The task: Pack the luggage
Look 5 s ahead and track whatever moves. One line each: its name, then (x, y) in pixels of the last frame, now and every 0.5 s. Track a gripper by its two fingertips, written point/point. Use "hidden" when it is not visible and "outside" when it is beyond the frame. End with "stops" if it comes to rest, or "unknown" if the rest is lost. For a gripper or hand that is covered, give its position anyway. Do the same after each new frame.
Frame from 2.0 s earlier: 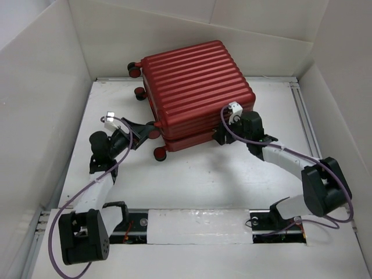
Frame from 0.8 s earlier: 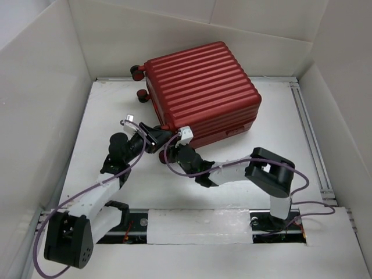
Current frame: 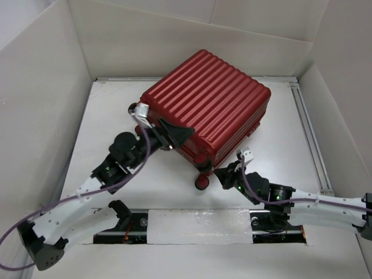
red ribbed suitcase: (206, 110) (206, 110) (206, 110) (209, 108) (219, 94) (221, 91) (221, 91) (221, 91) (221, 90) (224, 98) (213, 94)
robot's left gripper: (182, 130)/(195, 129) (127, 124)/(135, 108) (134, 114)/(139, 101) (144, 109)/(146, 104) (154, 111)/(156, 110) (154, 120)/(163, 112) (161, 113)/(176, 107) (166, 109)/(179, 106) (170, 111)/(180, 109) (169, 115)/(179, 112) (196, 131)/(197, 131)
robot's right gripper: (213, 171)/(213, 171) (213, 169)/(213, 169) (211, 169)/(211, 169) (206, 159)/(206, 159) (251, 129)/(251, 129) (255, 146)/(255, 146) (248, 148)/(258, 149) (247, 136)/(257, 136) (249, 136)/(249, 136) (228, 150)/(228, 150) (199, 143)/(199, 143)

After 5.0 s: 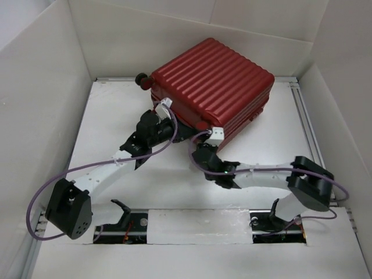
red ribbed suitcase: (213, 94) (220, 98) (224, 99) (225, 99) (225, 99) (232, 99) (233, 99) (232, 97) (229, 92) stops
robot's left gripper: (196, 131)/(197, 131) (207, 137)/(214, 140) (204, 135)/(218, 139) (224, 154)/(239, 162) (252, 148)/(265, 154) (253, 140)/(267, 144) (172, 118)/(187, 120) (168, 132)/(188, 128) (174, 123)/(193, 120) (179, 112)/(190, 110) (177, 114)/(190, 112)
robot's right gripper: (199, 143)/(199, 143) (236, 154)/(249, 159) (218, 163)/(234, 161) (252, 148)/(266, 152) (277, 151)/(277, 151) (249, 157)/(255, 158) (250, 153)/(260, 156) (253, 142)/(264, 145) (252, 137)/(261, 139) (245, 138)/(260, 140) (241, 144)/(258, 147)

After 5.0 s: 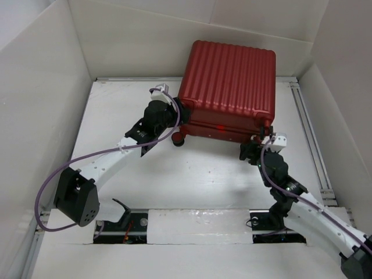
robot's left gripper: (177, 114)/(190, 112) (179, 117)/(190, 116) (182, 116)/(191, 115) (180, 118)/(192, 116) (178, 124)/(189, 123) (179, 126)/(190, 125) (172, 120)/(190, 117) (152, 115)/(170, 107) (157, 113)/(175, 109) (171, 107)/(188, 106) (183, 111)/(200, 113)
robot's right gripper: (242, 144)/(258, 147) (247, 139)/(259, 142) (253, 132)/(253, 132) (246, 134)/(258, 137) (256, 128)/(263, 131) (258, 128)/(258, 128) (233, 137)/(233, 137) (239, 137)/(239, 137) (232, 141)/(242, 141) (239, 143)/(251, 144) (243, 131)/(256, 132)

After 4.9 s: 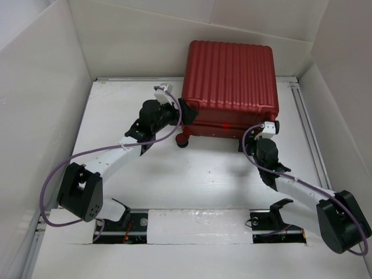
robot's left gripper: (180, 111)/(198, 112) (186, 112)/(202, 114) (188, 113)/(201, 115) (190, 113)/(199, 114) (195, 114)/(204, 115) (193, 115)/(203, 115) (186, 114)/(195, 114) stops
robot's right gripper: (241, 138)/(253, 139) (249, 127)/(260, 129) (251, 130)/(263, 133) (253, 131)/(254, 131) (222, 137)/(222, 137) (254, 129)/(268, 134) (251, 131)/(261, 133) (248, 130)/(253, 130) (250, 132)/(250, 132) (244, 129)/(248, 129) (246, 131)/(254, 133)

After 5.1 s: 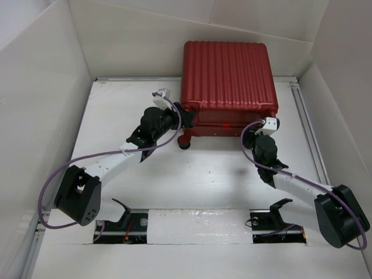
red ribbed suitcase: (228, 90) (227, 90) (227, 91) (228, 94) (224, 96) (226, 100) stops
robot's left gripper: (186, 115)/(194, 115) (186, 115)/(194, 115) (186, 116)/(195, 116) (197, 125)/(205, 125) (190, 128)/(199, 127) (204, 139)/(214, 140) (168, 135)/(182, 137) (185, 166)/(196, 169) (194, 156)/(205, 158) (193, 151)/(201, 152) (198, 152)/(200, 152)
robot's right gripper: (245, 130)/(254, 131) (250, 127)/(252, 128) (246, 128)/(246, 128) (193, 138)/(193, 138) (179, 138)/(179, 138) (180, 163)/(186, 162) (198, 175)/(209, 172) (213, 153)/(231, 149) (201, 142)/(220, 135) (197, 143)/(214, 134) (195, 144)/(213, 135)

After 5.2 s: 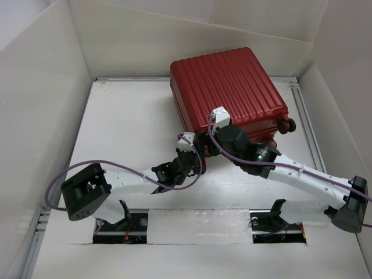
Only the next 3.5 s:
robot's left gripper: (197, 152)/(199, 152) (190, 150)/(192, 150) (188, 148)/(190, 149) (186, 149)/(188, 149) (185, 149)/(186, 149) (183, 149)/(185, 149) (183, 143)/(184, 143) (165, 140)/(169, 139)
robot's right gripper: (196, 143)/(214, 134) (197, 134)/(199, 133) (216, 141)/(218, 140) (201, 142)/(219, 133) (185, 137)/(203, 128) (188, 138)/(196, 136) (205, 146)/(215, 144) (215, 152)/(224, 149)

